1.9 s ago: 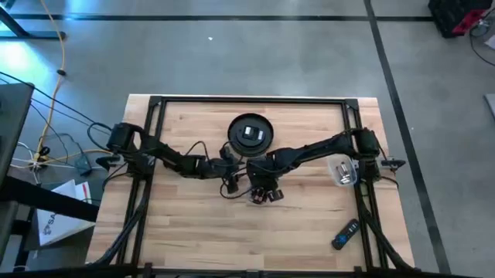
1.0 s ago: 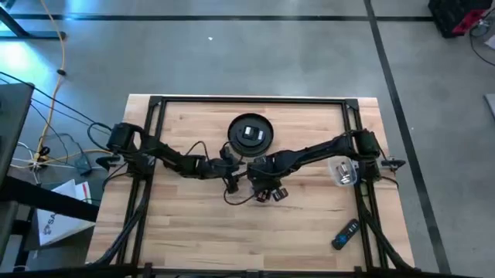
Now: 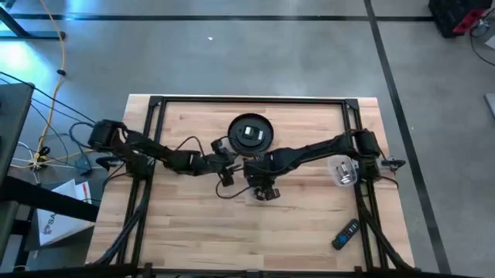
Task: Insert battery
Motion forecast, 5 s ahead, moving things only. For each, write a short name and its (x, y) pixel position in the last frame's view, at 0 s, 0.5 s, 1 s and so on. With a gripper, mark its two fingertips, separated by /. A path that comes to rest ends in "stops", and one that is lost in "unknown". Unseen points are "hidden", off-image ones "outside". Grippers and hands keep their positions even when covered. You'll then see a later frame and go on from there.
round black clock: (251, 135) (251, 135) (251, 135) (250, 137) (248, 144) stops
left gripper: (241, 165)/(238, 155) (244, 159)/(243, 149) (242, 150)/(241, 141) (242, 149)/(241, 139) (237, 156)/(237, 146) (233, 154)/(233, 145) (231, 152)/(232, 143) (233, 153)/(233, 144) (236, 156)/(236, 147) stops
right gripper: (254, 190)/(258, 188) (254, 166)/(256, 163) (255, 148)/(257, 145) (259, 140)/(261, 137) (258, 141)/(261, 137) (255, 144)/(257, 141) (253, 145)/(254, 142) (247, 146)/(248, 142) (241, 148)/(242, 145) (237, 154)/(238, 150) (236, 157)/(237, 154)

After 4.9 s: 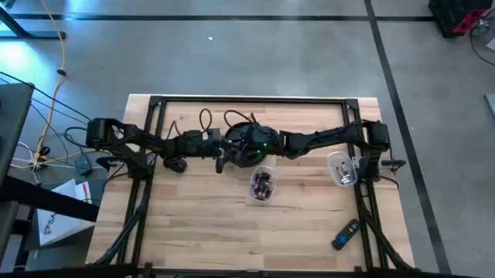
round black clock: (246, 144) (246, 144) (246, 144) (246, 144) (246, 144) (235, 146) (224, 149) (217, 152) stops
small battery: hidden hidden hidden hidden hidden hidden (254, 145) (245, 154) (243, 159) stops
left gripper: (234, 159)/(235, 151) (233, 158)/(234, 149) (231, 158)/(233, 151) (223, 148)/(223, 140) (221, 148)/(220, 141) (221, 151)/(220, 146) (220, 154)/(219, 150) (219, 156)/(215, 154) stops
right gripper: (236, 158)/(237, 154) (236, 157)/(237, 153) (238, 153)/(239, 149) (268, 139)/(269, 135) (266, 140)/(267, 137) (262, 141)/(262, 138) (254, 146)/(254, 143) (245, 156)/(245, 152) (243, 160)/(244, 157) stops

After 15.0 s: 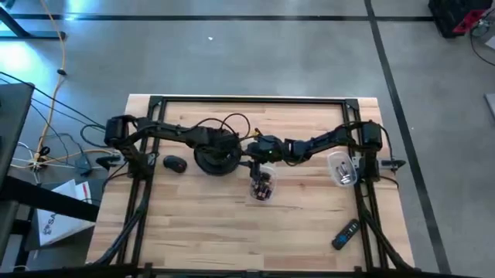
small battery: (241, 164) (237, 171) (229, 176) (225, 173) hidden hidden hidden hidden hidden hidden hidden
left gripper: (221, 160)/(218, 158) (225, 155)/(222, 153) (213, 149)/(213, 145) (210, 148)/(209, 144) (205, 145)/(205, 141) (203, 144)/(203, 140) (202, 144)/(202, 139) (202, 144)/(202, 140) (208, 153)/(207, 148) (217, 163)/(217, 158) (224, 165)/(224, 159)
right gripper: (241, 165)/(242, 162) (237, 173)/(238, 170) (230, 178)/(229, 175) (225, 175)/(224, 172) (222, 172)/(221, 169) (222, 171)/(220, 168) (222, 170)/(220, 167) (222, 168)/(220, 165) (223, 168)/(221, 165) stops

